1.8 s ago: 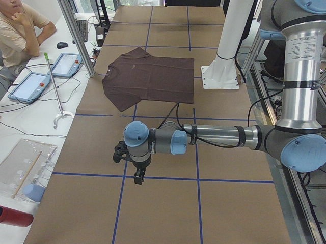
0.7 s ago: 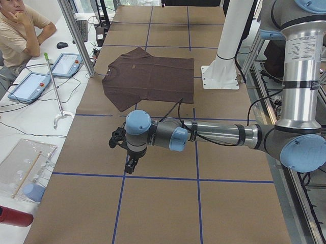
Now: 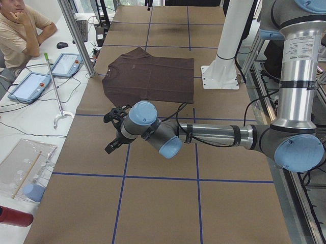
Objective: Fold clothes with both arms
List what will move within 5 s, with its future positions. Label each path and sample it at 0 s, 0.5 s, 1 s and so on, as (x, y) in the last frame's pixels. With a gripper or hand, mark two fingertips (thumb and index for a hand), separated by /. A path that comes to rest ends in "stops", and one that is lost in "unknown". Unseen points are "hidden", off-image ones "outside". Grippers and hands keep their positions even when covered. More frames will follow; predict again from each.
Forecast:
robot's right gripper: (149, 11)/(146, 7) (137, 24)/(137, 21) (134, 39)/(135, 35) (135, 47)/(136, 44) (137, 49)/(138, 46) (138, 50)/(138, 47) (138, 50)/(138, 47) (138, 49)/(138, 48) (135, 50)/(135, 49) (132, 56)/(132, 56) (132, 60)/(132, 60)

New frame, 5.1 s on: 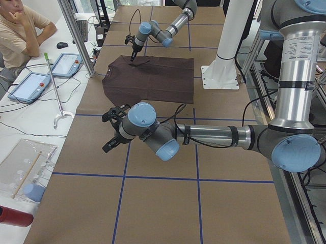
human hand on the left: (11, 17)/(10, 13) (24, 15)/(27, 15) (32, 14)/(39, 17) (31, 13)/(39, 16) (30, 12)/(39, 15) (29, 12)/(37, 14) (28, 12)/(35, 14) (27, 12)/(35, 13) (27, 11)/(35, 12) (23, 12)/(28, 12) (18, 14)/(20, 12)
human hand on the right: outside outside (34, 14)/(31, 12) (34, 13)/(32, 11) (34, 12)/(32, 10) (34, 12)/(32, 9) (34, 12)/(31, 10) (34, 12)/(31, 10) (33, 12)/(30, 10) (32, 11)/(29, 8) (30, 9)/(27, 5)
robot's left gripper: (107, 149)/(122, 138) (107, 146)/(122, 135) (110, 129)/(120, 116) (113, 114)/(119, 102) (116, 111)/(117, 104) (119, 111)/(120, 105) (119, 112)/(121, 106) (120, 112)/(121, 108) (120, 108)/(120, 108) (123, 92)/(123, 92) (129, 84)/(129, 84)
robot's right gripper: (132, 61)/(132, 60) (129, 58)/(130, 54) (131, 40)/(131, 35) (134, 27)/(133, 23) stops

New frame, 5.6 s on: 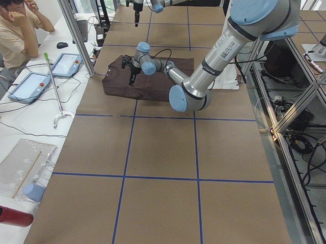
human hand on the left: (11, 16)/(10, 12) (9, 16)/(7, 12) (6, 16)/(5, 11) (4, 15)/(2, 10) (20, 16)/(23, 15) (35, 16)/(42, 19) (34, 14)/(41, 17) (33, 13)/(40, 15) stops
human hand on the right: (28, 6)/(25, 2) (26, 7)/(23, 2) (24, 7)/(22, 2) (22, 8)/(20, 3) (30, 11)/(27, 8) (37, 15)/(34, 14) (36, 13)/(34, 11) stops
robot's left gripper: (130, 85)/(131, 82) (137, 85)/(140, 76) (151, 86)/(154, 76) (171, 94)/(173, 84) (188, 100)/(188, 93) (190, 103)/(189, 98) (190, 104)/(189, 99) (190, 103)/(190, 101) (190, 101)/(190, 100) (190, 99)/(190, 98) (190, 97)/(190, 97)
robot's right gripper: (137, 27)/(136, 23) (149, 35)/(149, 32) (170, 44)/(171, 41) (183, 49)/(185, 46) (186, 50)/(187, 46) (186, 49)/(187, 46) (186, 49)/(187, 46) (186, 49)/(187, 46) (186, 50)/(187, 47) (189, 54)/(191, 50) (190, 59)/(192, 55)

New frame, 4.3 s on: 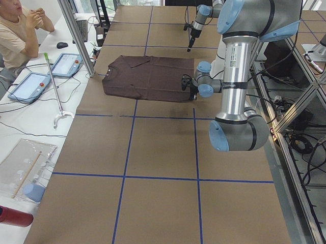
robot's left gripper: (190, 100)/(190, 100) (190, 98)/(190, 98) (190, 96)/(190, 96) (190, 96)/(190, 96) (190, 97)/(190, 96) (190, 97)/(190, 96) (191, 94)/(191, 94) (198, 75)/(198, 75) (193, 66)/(193, 66) (167, 70)/(167, 70) (145, 77)/(145, 77)
robot's right gripper: (188, 52)/(189, 48) (190, 57)/(191, 53) (191, 59)/(192, 56) (191, 59)/(192, 57) (192, 60)/(192, 58) (192, 59)/(192, 59) (191, 57)/(191, 57) (194, 40)/(194, 40) (190, 33)/(190, 33) (170, 32)/(170, 32) (154, 36)/(154, 36)

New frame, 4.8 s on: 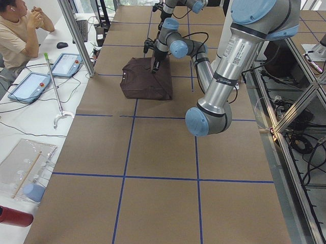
dark brown T-shirt: (150, 75) (147, 77) (145, 78) (144, 78) (144, 78) (144, 78) (144, 78) (144, 78) (144, 78) (144, 78) (139, 85)
human hand on the left: (34, 13)/(40, 14) (30, 12)/(34, 11) (27, 10)/(30, 9) (30, 11)/(34, 11) (32, 12)/(38, 13) (34, 13)/(40, 14) (34, 14)/(40, 14) (34, 13)/(40, 14) (34, 13)/(39, 14) (33, 12)/(39, 14) (30, 12)/(36, 15)
human hand on the right: (35, 11)/(32, 9) (35, 11)/(33, 9) (36, 12)/(35, 9) (35, 12)/(34, 9) (35, 12)/(33, 10) (35, 12)/(33, 10) (36, 12)/(34, 11) (35, 12)/(33, 10) (35, 12)/(33, 10) (35, 11)/(32, 10) (34, 19)/(32, 20)
robot's left gripper: (153, 73)/(153, 73) (134, 84)/(134, 84) (126, 94)/(126, 94) (126, 96)/(126, 96) (130, 96)/(133, 89) (151, 99)/(155, 90) (160, 101)/(162, 94) (162, 99)/(162, 96) (162, 100)/(163, 98) (161, 99)/(161, 99) (145, 107)/(145, 107)
robot's right gripper: (160, 34)/(160, 33) (143, 43)/(143, 42) (134, 51)/(135, 51) (135, 54)/(135, 54) (136, 54)/(138, 50) (138, 51)/(140, 45) stops

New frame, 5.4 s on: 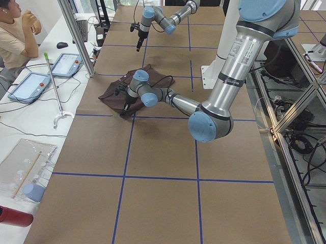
dark brown T-shirt: (135, 90) (131, 92) (127, 94) (125, 95) (125, 95) (125, 95) (126, 94) (126, 94) (131, 92) (140, 86) (152, 78)
human hand on the right: (33, 24)/(32, 28) outside outside outside (27, 22)/(25, 19) (17, 11)/(14, 6) (17, 11)/(14, 6) (17, 12)/(15, 6) (25, 15)/(22, 11) (35, 18)/(32, 16) (35, 14)/(33, 12)
robot's left gripper: (123, 113)/(123, 113) (102, 110)/(102, 110) (96, 111)/(98, 107) (98, 111)/(104, 102) (98, 111)/(104, 101) (98, 110)/(104, 101) (98, 111)/(104, 101) (98, 111)/(105, 102) (98, 110)/(104, 101) stops
robot's right gripper: (138, 51)/(141, 46) (138, 51)/(140, 46) (137, 52)/(140, 47) (131, 58)/(134, 53) (130, 67)/(133, 64) (134, 72)/(136, 70) (137, 74)/(138, 72) (138, 74)/(138, 73) (139, 72)/(139, 72) (154, 68)/(154, 68) (170, 62)/(170, 62)

